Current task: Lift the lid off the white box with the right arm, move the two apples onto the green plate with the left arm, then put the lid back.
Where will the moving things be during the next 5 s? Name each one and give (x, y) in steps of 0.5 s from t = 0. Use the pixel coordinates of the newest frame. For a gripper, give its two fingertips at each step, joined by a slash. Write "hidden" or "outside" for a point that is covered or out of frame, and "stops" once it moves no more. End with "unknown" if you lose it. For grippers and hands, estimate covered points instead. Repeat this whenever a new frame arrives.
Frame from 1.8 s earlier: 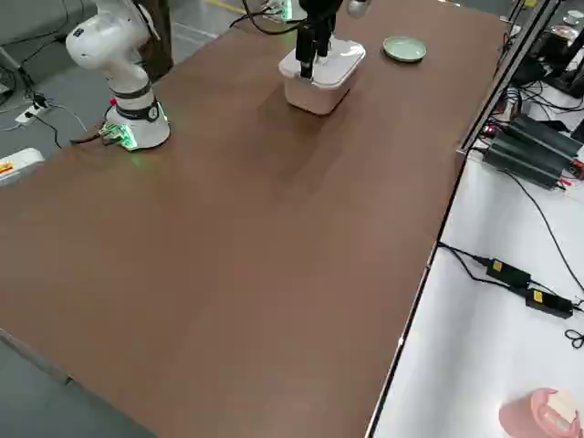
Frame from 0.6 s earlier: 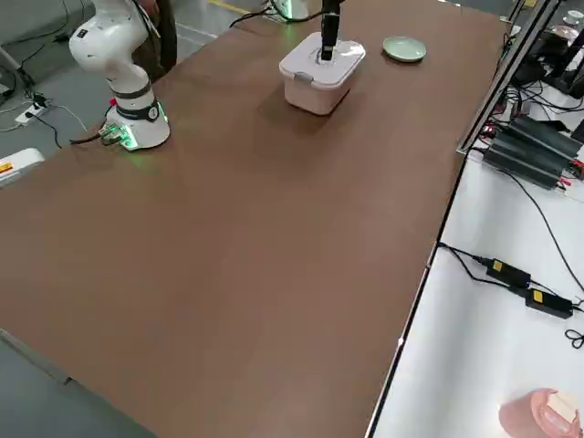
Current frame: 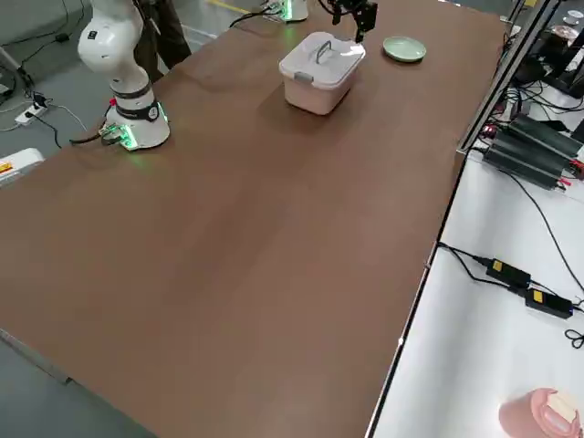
robot's right gripper: (357, 40)/(336, 23) (363, 28)/(339, 20) (350, 28)/(327, 21) (343, 39)/(322, 31) (339, 49)/(319, 41) (340, 51)/(320, 43) (341, 54)/(321, 46) (341, 57)/(322, 50) (334, 59)/(328, 57) (331, 57)/(328, 55) (330, 52)/(327, 51)

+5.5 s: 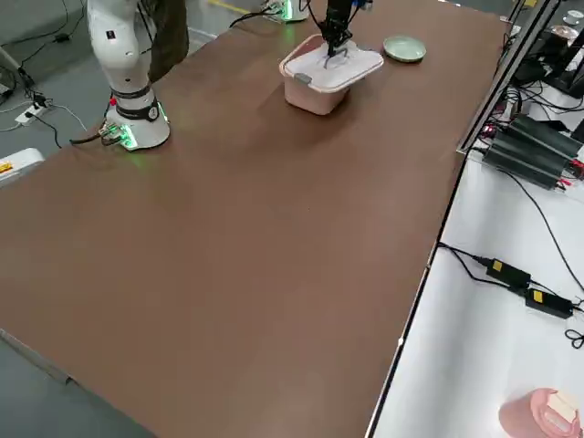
white lid with grey handle: (334, 66) (337, 66) (340, 67) (342, 76) (344, 89) (344, 102) (340, 108) (337, 113) stops
robot's left gripper: outside outside outside outside outside outside (349, 40)/(355, 29) (335, 48)/(341, 36) (327, 64)/(332, 52) (304, 81)/(312, 70) (293, 81)/(303, 71)
robot's right gripper: (332, 55)/(331, 55) (333, 54)/(332, 53) (336, 54)/(335, 54) (340, 60)/(339, 59) (341, 75)/(340, 74) (337, 89)/(336, 88) (332, 99)/(331, 98) (329, 102)/(328, 100) stops

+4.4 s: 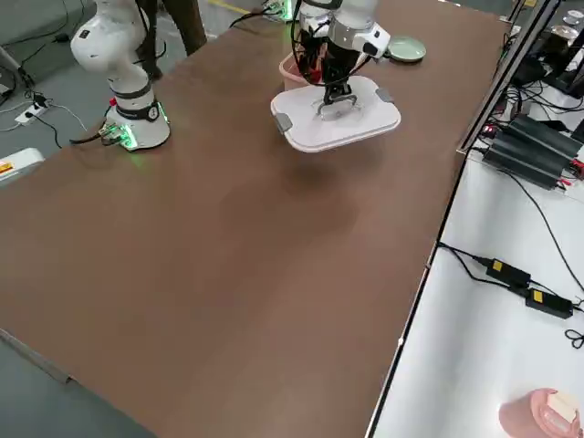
red apple: hidden hidden hidden hidden hidden hidden hidden (333, 47) (371, 37) (409, 28) (414, 31)
robot's left gripper: (307, 80)/(314, 69) (296, 82)/(305, 71) (294, 82)/(304, 72) (295, 83)/(305, 73) (299, 90)/(308, 80) (301, 91)/(309, 82) (303, 76)/(310, 67) (334, 42)/(341, 33) (392, 18)/(399, 9) (413, 22)/(421, 15) (410, 40)/(417, 35)

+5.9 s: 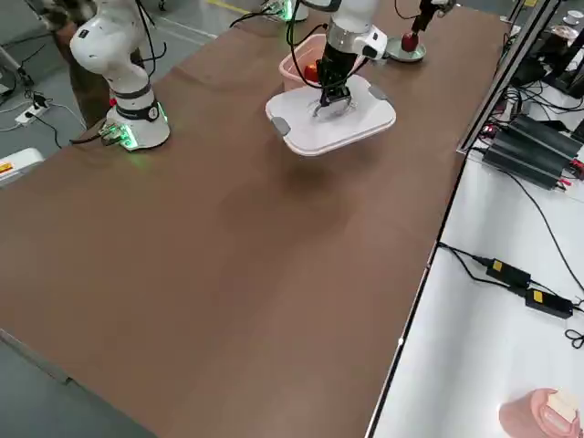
robot's left gripper: (413, 37)/(422, 30) (411, 16)/(418, 7) (371, 30)/(377, 21) (342, 44)/(348, 34) (324, 59)/(332, 50) (309, 63)/(318, 54) (311, 69)/(320, 60) (310, 76)/(318, 66) (314, 75)/(320, 68) (328, 47)/(333, 40) (365, 18)/(370, 11)

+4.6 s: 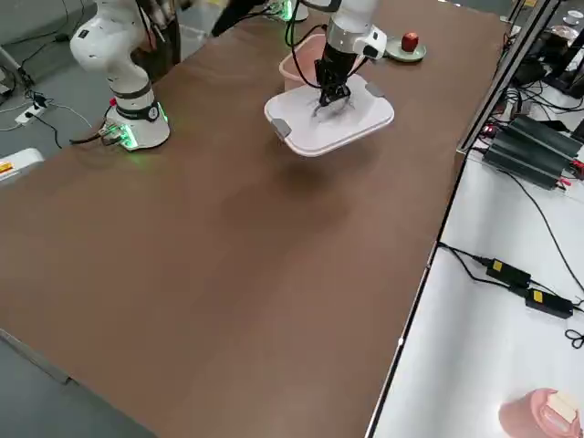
white lid with grey handle: (329, 115) (331, 101) (332, 87) (333, 73) (329, 68) (325, 63) (320, 58) stops
red apple: hidden hidden hidden (403, 35) (402, 39) (401, 43) stops
robot's left gripper: (333, 41)/(338, 34) (376, 13)/(381, 6) (402, 18)/(407, 11) (403, 34)/(407, 27) (398, 45)/(403, 38) (399, 46)/(405, 37) (412, 37)/(418, 26) (418, 22)/(425, 11) outside outside outside
robot's right gripper: (325, 104)/(324, 102) (327, 101)/(325, 100) (339, 79)/(337, 78) (336, 63)/(334, 62) (326, 51)/(324, 50) (321, 51)/(319, 50) (322, 49)/(321, 49) (324, 52)/(322, 51) (322, 51)/(321, 51) (324, 53)/(323, 52) (327, 55)/(325, 54)

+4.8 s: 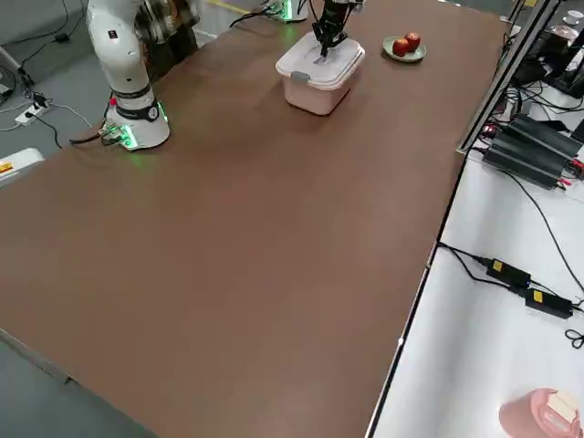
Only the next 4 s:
robot's right gripper: (325, 55)/(324, 54) (330, 56)/(329, 55) (330, 56)/(328, 55) (335, 59)/(324, 53) (341, 57)/(322, 45) (358, 54)/(339, 42) (362, 87)/(348, 73) (336, 96)/(341, 78) (292, 80)/(310, 62)

